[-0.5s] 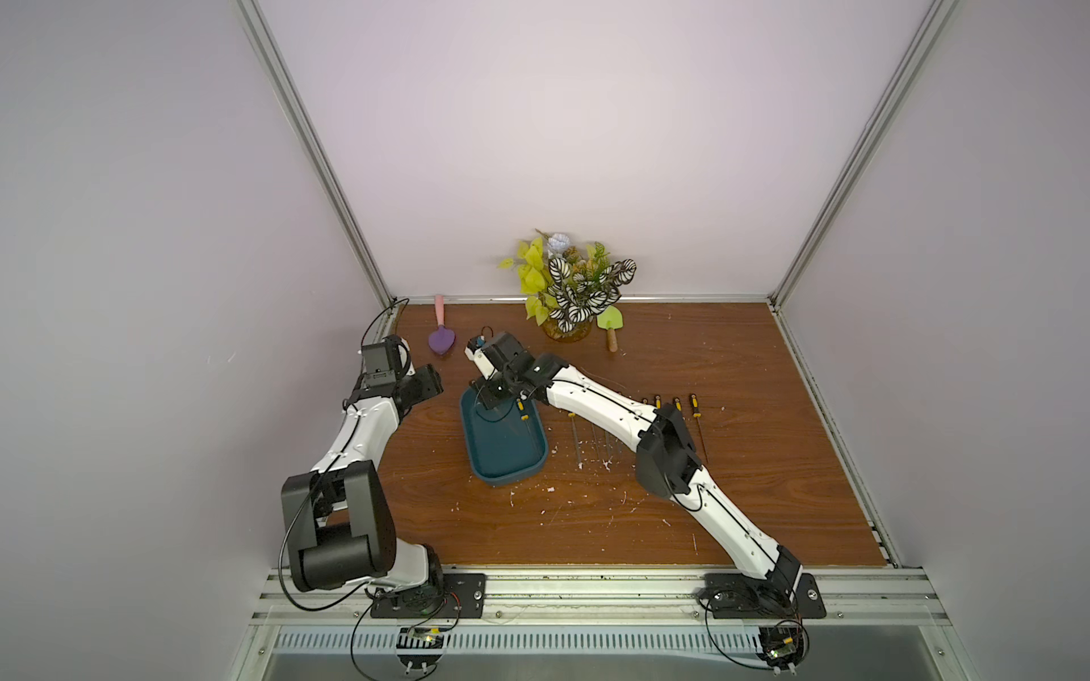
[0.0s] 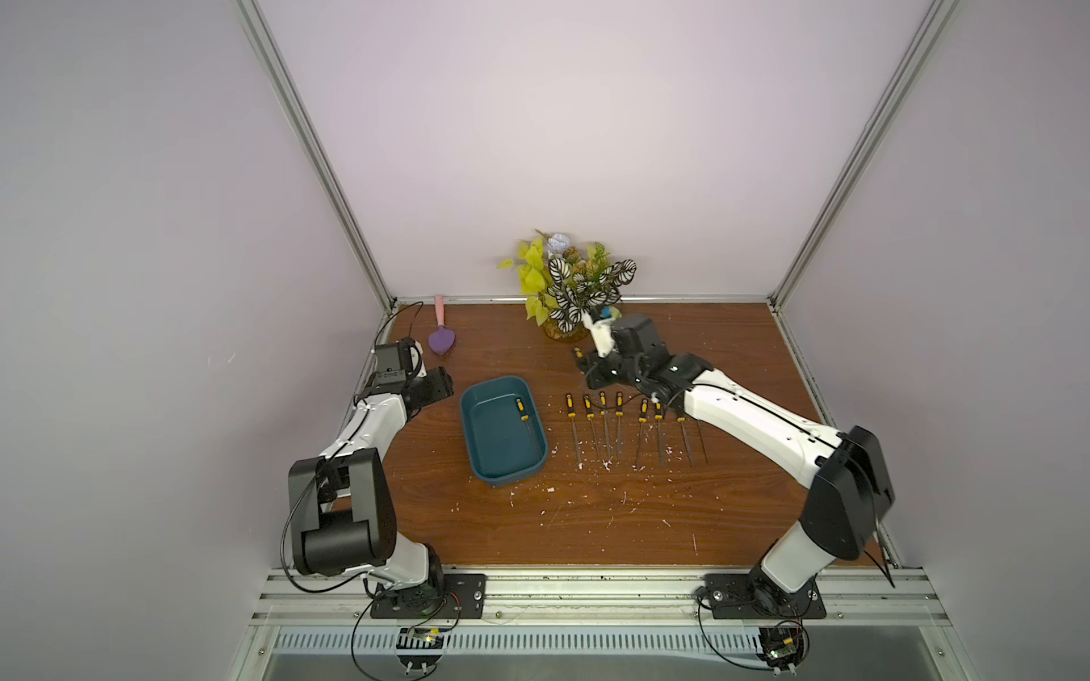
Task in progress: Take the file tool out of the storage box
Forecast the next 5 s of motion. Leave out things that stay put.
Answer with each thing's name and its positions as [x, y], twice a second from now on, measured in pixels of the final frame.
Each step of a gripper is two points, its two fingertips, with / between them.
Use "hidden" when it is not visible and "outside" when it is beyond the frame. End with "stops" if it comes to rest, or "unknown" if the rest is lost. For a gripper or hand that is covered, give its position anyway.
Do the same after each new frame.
file with yellow-black handle: [588, 373] [645, 397] [702, 421] [714, 427] stops
file with yellow-black handle: [526, 421] [526, 421] [526, 421] [526, 421] [527, 421] [527, 421] [528, 422] [528, 422] [521, 423] [532, 393] [547, 376]
robot's left gripper: [429, 389]/[452, 379] [432, 389]/[453, 379] [432, 389]/[454, 379] [432, 389]/[454, 379] [466, 376]/[489, 369] [509, 395]/[523, 391] [511, 404]/[527, 399] [517, 400]/[527, 397] [519, 400]/[523, 400] [537, 347]/[541, 346] [554, 336]/[555, 335]
robot's right gripper: [580, 360]/[583, 359] [701, 397]/[705, 397] [707, 405]/[710, 405] [700, 405]/[712, 404] [686, 351]/[702, 349] [684, 362]/[699, 361] [684, 371]/[700, 369] [680, 374]/[695, 373] [676, 375]/[691, 374] [622, 365]/[629, 362] [563, 379]/[560, 378]

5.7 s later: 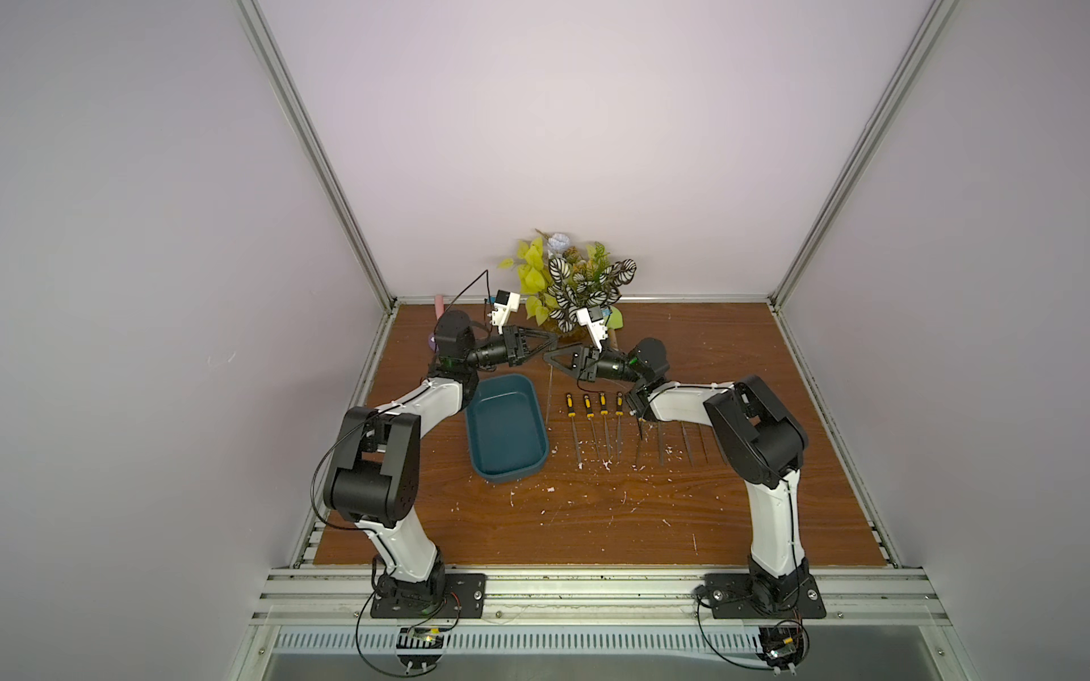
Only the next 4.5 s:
file with yellow-black handle: [550, 378] [610, 380] [705, 393] [725, 420] stops
robot's left gripper: [555, 341]/[555, 340] [515, 339]/[544, 334] [498, 347]/[532, 344] [480, 354]/[514, 350] [476, 355]/[511, 351] [458, 355]/[496, 350] [430, 380]/[472, 377] [426, 397]/[467, 393] stops
robot's right gripper: [547, 359]/[546, 358] [602, 358]/[604, 358] [698, 387]/[703, 387] [716, 405]/[721, 405] [714, 406]/[729, 405] [714, 371]/[739, 370] [709, 372]/[749, 374] [707, 394]/[746, 398] stops

